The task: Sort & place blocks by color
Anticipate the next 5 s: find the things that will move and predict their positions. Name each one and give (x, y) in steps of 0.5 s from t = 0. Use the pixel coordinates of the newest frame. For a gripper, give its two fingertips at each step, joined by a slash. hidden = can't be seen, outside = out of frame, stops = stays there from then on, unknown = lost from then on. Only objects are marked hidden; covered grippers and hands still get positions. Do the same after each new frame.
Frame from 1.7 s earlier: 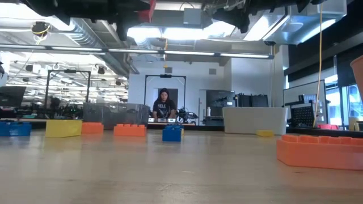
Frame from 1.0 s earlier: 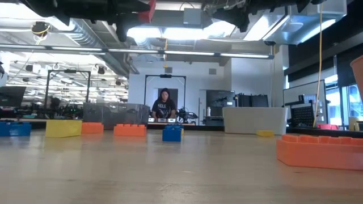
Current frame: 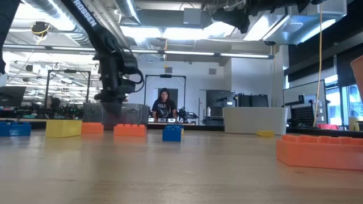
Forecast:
yellow block: (265, 133) (265, 133) (265, 133) (265, 133) (265, 133) (265, 133) (264, 133) (264, 133) (228, 70) (214, 12) (214, 16)
robot's left gripper: (114, 118)/(118, 117) (116, 109)/(126, 107) (157, 43)/(161, 28) (151, 5)/outside (151, 6)/outside (151, 6)/outside (151, 4)/outside (150, 5)/outside (151, 6)/outside (151, 6)/outside (151, 6)/outside
robot's right gripper: outside/(214, 18) outside/(214, 18) outside/(214, 18) outside/(214, 18) (232, 54)/(245, 72) (253, 110)/(275, 113) (253, 131)/(276, 131) (260, 134)/(268, 134) (226, 68)/(228, 76) (215, 13)/(214, 21) (215, 17)/(214, 26)

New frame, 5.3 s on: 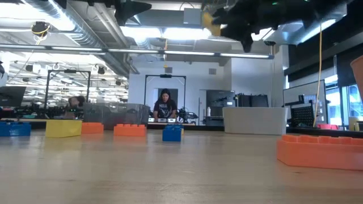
yellow block: (212, 24) (252, 88) hidden hidden hidden hidden hidden hidden hidden hidden hidden
robot's left gripper: (151, 6)/outside (151, 7)/outside (151, 7)/outside (151, 9)/outside (151, 9)/outside (151, 9)/outside (134, 47)/(142, 27) (70, 95)/(94, 89) (62, 119)/(87, 120) (60, 129)/(87, 131) (64, 134)/(77, 135)
robot's right gripper: (212, 26)/(213, 34) (251, 89)/(255, 90) (250, 111)/(257, 112) (244, 91)/(255, 95) (233, 11)/(231, 32) (237, 1)/(231, 21) (237, 1)/(231, 22) (237, 2)/(231, 23) (237, 4)/(231, 25) stops

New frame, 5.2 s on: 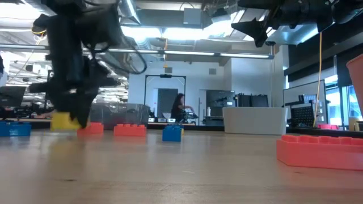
yellow block: (66, 121) (101, 72) (136, 24) (170, 5) (201, 8) (201, 10) (201, 9) (201, 7) (201, 6) (200, 6) (203, 6)
robot's left gripper: (76, 125)/(85, 125) (143, 23)/(145, 15) (154, 4)/outside (190, 3)/outside (211, 6)/outside (211, 7)/outside (211, 5)/outside (209, 4)/outside (209, 3)/outside (209, 3)/outside (206, 5)/outside
robot's right gripper: (237, 5)/(231, 26) outside/(231, 21) outside/(231, 13) (212, 21)/(212, 43) (195, 6)/(194, 29) outside/(194, 18) outside/(195, 13) outside/(195, 21) outside/(195, 17) outside/(195, 9) outside/(196, 9)

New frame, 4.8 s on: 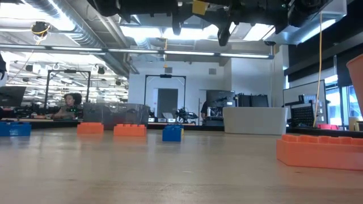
yellow block: (200, 6) (210, 7) (227, 10) (231, 10) (239, 43) (257, 99) hidden hidden hidden hidden hidden
robot's left gripper: (209, 4)/outside (189, 15)/outside (168, 12)/outside outside outside outside outside outside outside (151, 3)/outside (167, 73)/(178, 67)
robot's right gripper: outside/(195, 10) outside/(205, 8) (226, 6)/(224, 15) (229, 5)/(228, 14) (235, 47)/(238, 52) (257, 105)/(262, 105) (255, 110)/(264, 111) (237, 74)/(243, 79) (235, 3)/(231, 19) (234, 4)/(231, 19) (232, 7)/(231, 21)

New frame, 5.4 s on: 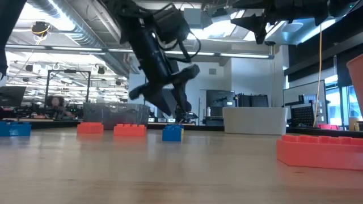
yellow block: (175, 131) (176, 131) (171, 131) (170, 108) (171, 67) (169, 12) (163, 14) (155, 3) (154, 4) (155, 6) (157, 7)
robot's left gripper: (172, 113)/(184, 110) (173, 126)/(186, 124) (164, 132)/(177, 132) (168, 133)/(175, 133) (173, 63)/(177, 60) (174, 11)/(176, 4) (169, 14)/(169, 6) (162, 9)/outside (164, 14)/(164, 0) (164, 12)/outside (166, 17)/(166, 4)
robot's right gripper: (232, 7)/(231, 21) (232, 7)/(231, 21) (232, 7)/(231, 21) (232, 7)/(231, 21) (232, 8)/(231, 23) (233, 10)/(231, 24) (232, 8)/(231, 22) (209, 13)/(205, 22) (179, 5)/(175, 13) (182, 6)/(176, 15) outside/(170, 10)

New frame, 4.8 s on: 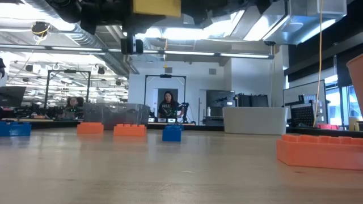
yellow block: (157, 7) (157, 9) (158, 7) (200, 27) (248, 42) (244, 28) (252, 62) (253, 99) (252, 109) hidden hidden
robot's left gripper: (166, 13)/(166, 0) (166, 15)/(166, 2) (166, 15)/outside (165, 21)/(163, 2) (139, 21)/(139, 7) (129, 5)/outside (135, 11)/(139, 1) stops
robot's right gripper: outside/(175, 7) (174, 2)/(169, 10) (173, 7)/(171, 10) (211, 23)/(209, 26) (258, 37)/(257, 39) (253, 25)/(253, 28) (259, 58)/(261, 59) (251, 93)/(253, 93) (250, 104)/(252, 104) (247, 105)/(250, 105) (243, 101)/(248, 103)

